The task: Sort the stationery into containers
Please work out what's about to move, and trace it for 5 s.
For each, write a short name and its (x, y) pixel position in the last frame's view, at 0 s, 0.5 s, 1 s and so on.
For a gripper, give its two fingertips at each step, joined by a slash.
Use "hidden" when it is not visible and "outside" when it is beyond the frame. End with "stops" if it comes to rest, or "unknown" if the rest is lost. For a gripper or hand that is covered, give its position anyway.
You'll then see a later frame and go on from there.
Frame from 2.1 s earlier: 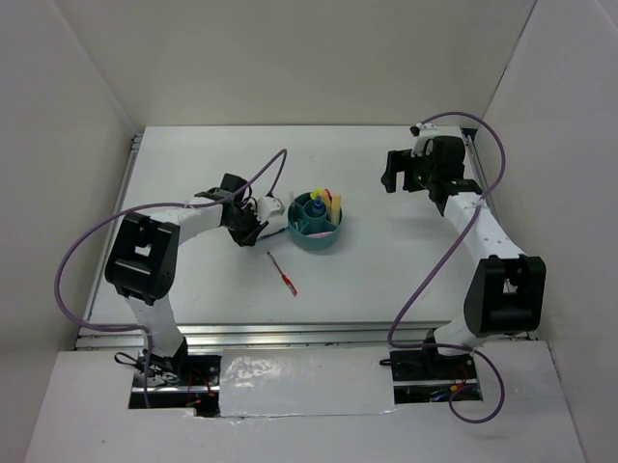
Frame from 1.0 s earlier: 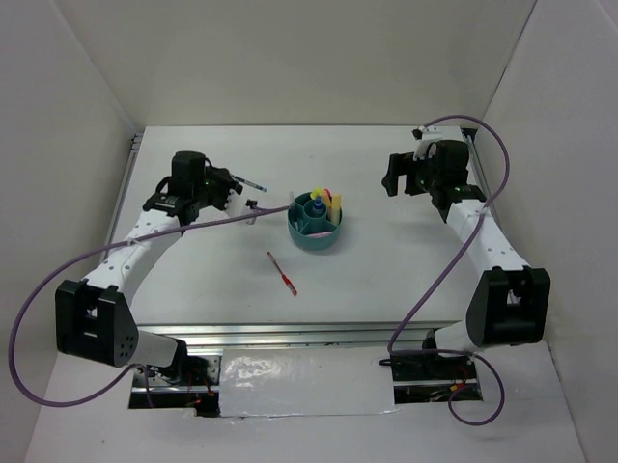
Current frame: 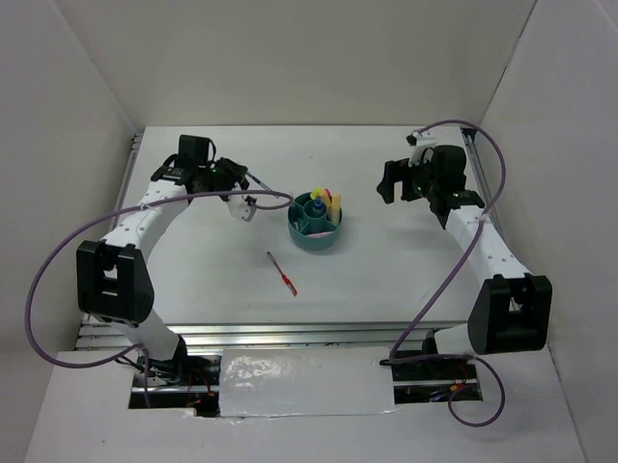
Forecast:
blue pen: (259, 181) (263, 184) (269, 191) (273, 202) (278, 206) (279, 208) (280, 210) (294, 187) (300, 172) (294, 182) (294, 189)
robot's left gripper: (247, 170)/(245, 173) (253, 174)/(252, 177) (255, 173)/(254, 176) (257, 185)/(256, 188) (260, 187)/(259, 190) (262, 189)/(261, 192) (263, 194)/(262, 197) (273, 178)/(261, 203) (247, 156)/(245, 186) (185, 158)/(215, 177) (185, 168)/(217, 181)
robot's right gripper: (379, 188)/(406, 180) (373, 184)/(398, 177) (292, 170)/(305, 162) (265, 188)/(273, 181) (263, 200)/(270, 195) (260, 202)/(263, 199) (261, 201)/(262, 201) (276, 192)/(276, 192) (294, 153)/(295, 153) (293, 165)/(295, 165) (289, 177)/(291, 176)

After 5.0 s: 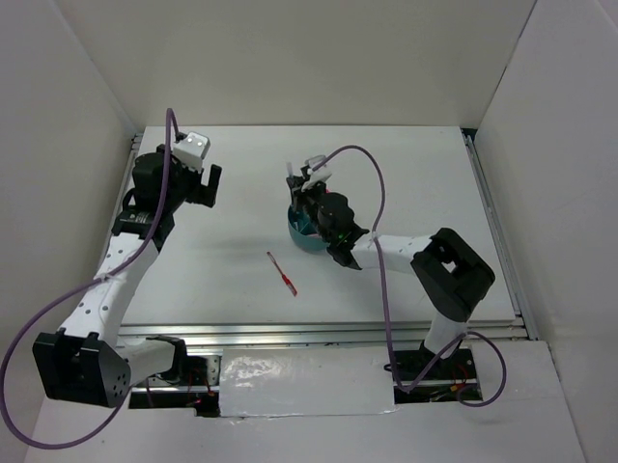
blue pen: (294, 189) (293, 198) hidden (295, 210) stops
red pen: (282, 273) (282, 273) (282, 273) (282, 273) (282, 273) hidden hidden hidden (298, 189) (287, 184) (289, 178)
robot's left gripper: (185, 168)/(217, 181) (184, 174)/(216, 186) (188, 184)/(219, 197) (247, 229)/(245, 247) (285, 262)/(274, 274) (290, 269)/(280, 278) (285, 278)/(279, 283) (298, 273)/(296, 275) (302, 185)/(303, 189) (287, 176)/(289, 177) (290, 172)/(292, 173)
robot's right gripper: (289, 177)/(291, 176) (287, 186)/(289, 185) (278, 198)/(295, 191) (302, 154)/(319, 147) (371, 156)/(386, 157) (382, 156)/(396, 158) (382, 156)/(396, 158) (381, 158)/(394, 159) (375, 155)/(388, 156) stops

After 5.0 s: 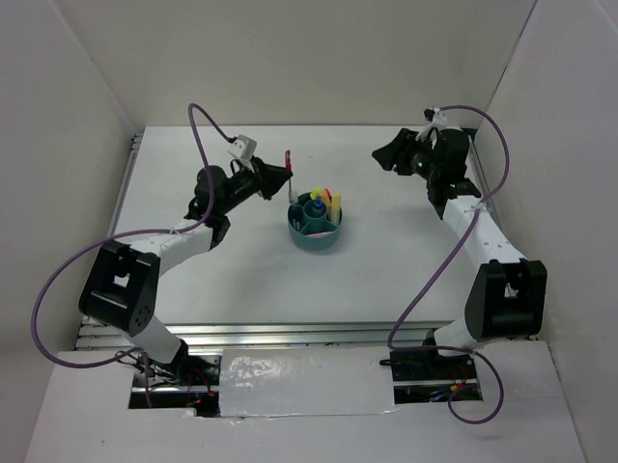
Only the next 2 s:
red pen: (289, 177) (294, 199) (294, 205) stops
robot's left gripper: (289, 170)/(292, 172) (295, 192)/(297, 193) (292, 197)/(296, 199) (277, 188)/(292, 195) (218, 144)/(247, 150)
robot's right gripper: (373, 152)/(386, 154) (368, 152)/(390, 154) (368, 152)/(392, 154) (367, 147)/(391, 148) (379, 159)/(406, 158)

